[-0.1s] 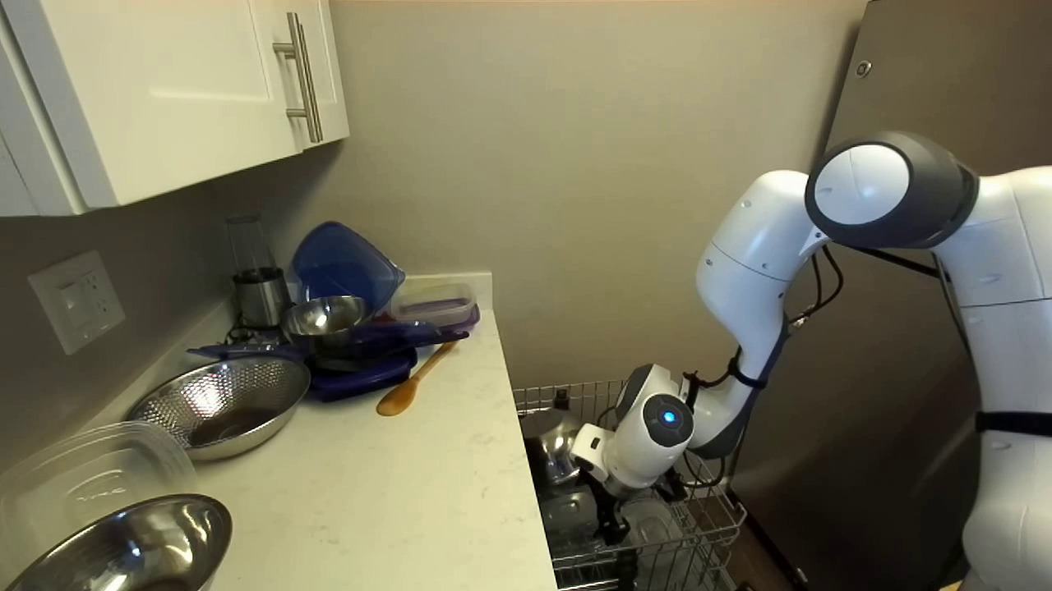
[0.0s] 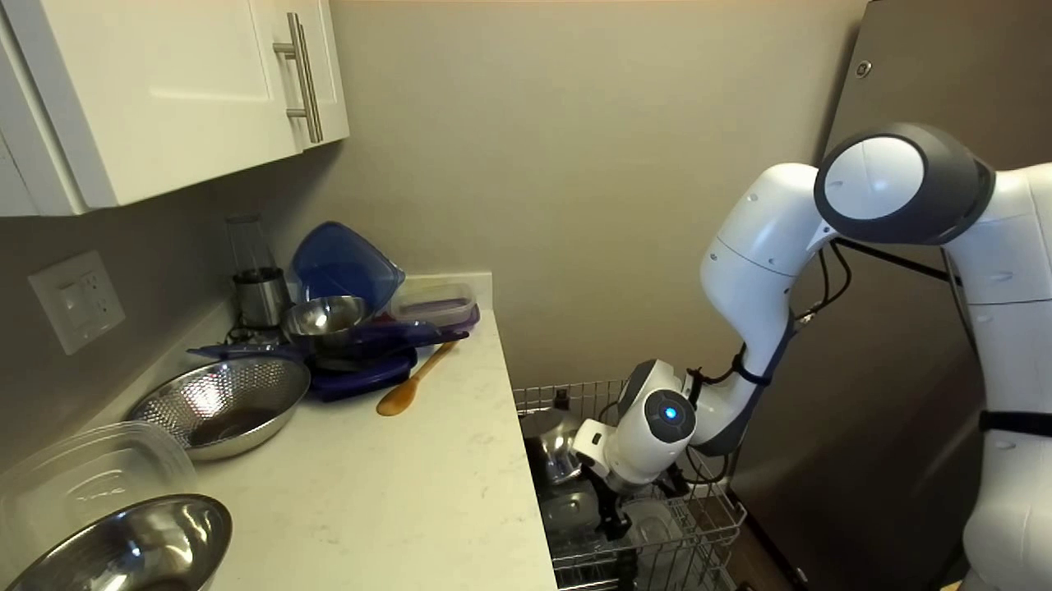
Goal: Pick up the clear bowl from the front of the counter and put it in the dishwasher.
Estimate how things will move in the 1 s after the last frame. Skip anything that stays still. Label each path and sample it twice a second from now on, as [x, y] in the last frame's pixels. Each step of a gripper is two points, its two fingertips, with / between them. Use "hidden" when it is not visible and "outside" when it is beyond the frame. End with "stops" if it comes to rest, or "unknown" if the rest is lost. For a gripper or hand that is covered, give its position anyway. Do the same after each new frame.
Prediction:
gripper: [583, 480]/[598, 526] [591, 462]/[606, 509] [593, 457]/[608, 504]

